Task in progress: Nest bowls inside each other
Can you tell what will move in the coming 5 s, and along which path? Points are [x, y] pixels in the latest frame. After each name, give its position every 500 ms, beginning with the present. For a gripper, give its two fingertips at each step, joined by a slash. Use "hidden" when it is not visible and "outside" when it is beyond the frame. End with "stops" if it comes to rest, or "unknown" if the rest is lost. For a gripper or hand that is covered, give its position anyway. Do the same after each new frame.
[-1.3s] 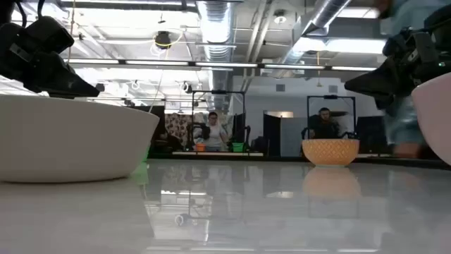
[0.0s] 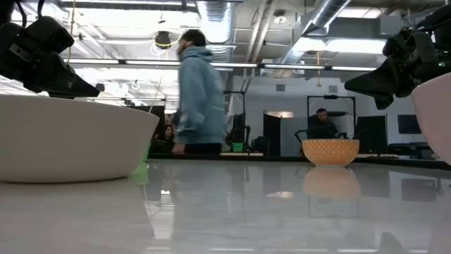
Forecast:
white bowl: [70, 138] [70, 138] [70, 138] [70, 138] [70, 138] [70, 138] [70, 138] [70, 138] [70, 138] [70, 137] [93, 117]
robot's left gripper: [96, 91]/[96, 91] [96, 91]/[96, 91] [100, 90]/[100, 90] [111, 48]/[111, 48] [116, 52]/[116, 52] [119, 67]/[119, 67] stops
robot's right gripper: [345, 87]/[344, 89] [345, 87]/[344, 89] [345, 87]/[344, 89] [345, 87]/[344, 89] [341, 60]/[341, 62] [292, 19]/[291, 23] [202, 9]/[202, 13] [134, 53]/[147, 67] [114, 118]/[137, 124] [117, 132]/[131, 136] [123, 129]/[124, 129]

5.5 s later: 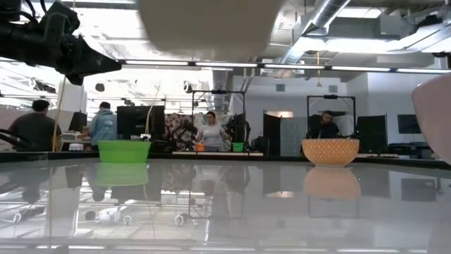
white bowl: [210, 23] [376, 14] [428, 38] hidden hidden hidden hidden hidden [247, 109] [248, 108] [252, 110]
large pink bowl: [438, 117] [438, 117] [438, 117] [438, 117] [433, 120] [427, 123] [395, 124] [305, 127] [250, 129] stops
robot's right gripper: [226, 30]/[226, 31] [410, 10]/[410, 10] outside outside outside outside [413, 128]/[414, 128] [283, 118]/[284, 119] [266, 120]/[267, 120] [267, 120]/[270, 122] [265, 119]/[271, 122]

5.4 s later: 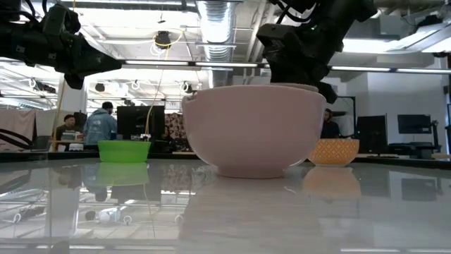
orange patterned bowl: [330, 152] [330, 152] [330, 152] [330, 152] [330, 152] [330, 152] [330, 152] [330, 152] [330, 152] [332, 151] [318, 124]
robot's left gripper: [120, 64]/[120, 64] [120, 64]/[120, 64] [120, 64]/[120, 64] [120, 64]/[120, 64] [120, 64]/[120, 64] [118, 71]/[118, 71] [123, 90]/[123, 90] [126, 94]/[127, 93] stops
robot's right gripper: [262, 112]/[275, 121] [267, 95]/[277, 103] [264, 72]/[273, 78] [271, 95]/[272, 96] [247, 86]/[247, 87] [241, 86]/[242, 87] [312, 92]/[312, 92] [311, 112]/[317, 117] [312, 141]/[321, 139] [319, 165]/[324, 162] [317, 140]/[318, 139]

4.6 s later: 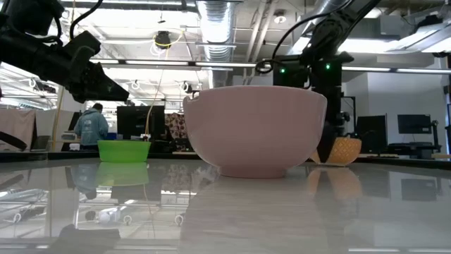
orange patterned bowl: [333, 150] [315, 118] [270, 81] [248, 74] [253, 90] hidden hidden hidden hidden hidden hidden
robot's left gripper: [125, 98]/[127, 95] [126, 97]/[127, 95] [127, 95]/[128, 92] [127, 94]/[128, 90] [128, 93]/[128, 89] [128, 93]/[128, 89] [128, 93]/[128, 89] [128, 93]/[128, 89] [128, 94]/[128, 89] [122, 105]/[123, 103] [123, 128]/[125, 129]
robot's right gripper: [321, 163]/[323, 161] [309, 129]/[310, 128] [250, 79]/[251, 79] [231, 86]/[232, 87] [235, 111]/[236, 112] [232, 135]/[234, 135] [237, 139]/[240, 139] [240, 132]/[249, 137] [221, 80]/[230, 91] [167, 62]/[180, 67] [194, 85]/[203, 82]

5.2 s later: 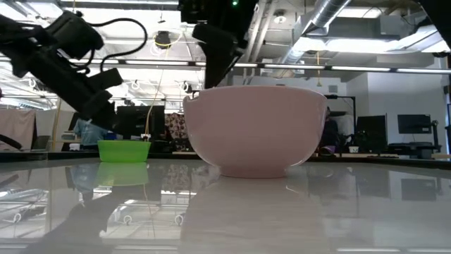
green plastic bowl: [124, 151] [124, 151] [128, 125] [132, 99] [135, 71] [142, 44] [155, 34] [169, 38] [199, 56] [230, 75] [247, 83]
robot's left gripper: [126, 133]/[128, 134] [131, 144]/[133, 146] [125, 157]/[126, 158] [130, 128]/[130, 127] [123, 64]/[123, 64] [118, 43]/[118, 43] [128, 20]/[128, 20] [130, 12]/[129, 11] [163, 21]/[145, 12] [147, 61]/[138, 56] [143, 77]/[135, 70]
robot's right gripper: [209, 90]/[216, 85] [241, 67]/[245, 67] [245, 62]/[249, 63] [221, 73]/[219, 74] [185, 28]/[185, 31] [176, 9]/[173, 14] [189, 12]/[183, 19] outside [207, 2]/[207, 2] [244, 38]/[244, 38] [244, 76]/[244, 76]

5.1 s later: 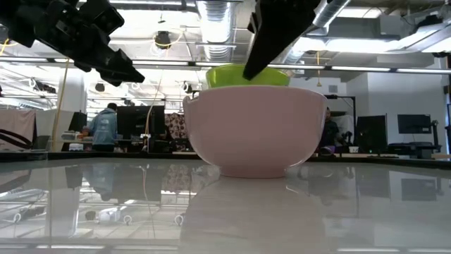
robot's left gripper: [143, 77]/[135, 70] [141, 77]/[133, 69] [141, 77]/[132, 70] [141, 78]/[132, 71] [142, 62]/[133, 56] [145, 44]/[139, 39] [140, 55]/[138, 49] [135, 66]/[133, 60] [131, 70]/[129, 63] [129, 86]/[128, 79] [124, 102]/[123, 97]
robot's right gripper: [246, 76]/[246, 76] [252, 102]/[252, 102] [250, 104]/[249, 105] [247, 77]/[245, 83] outside/[270, 12] [304, 2]/[298, 15] [327, 62]/[325, 70] [349, 69]/[348, 71] [349, 72]/[349, 72] stops

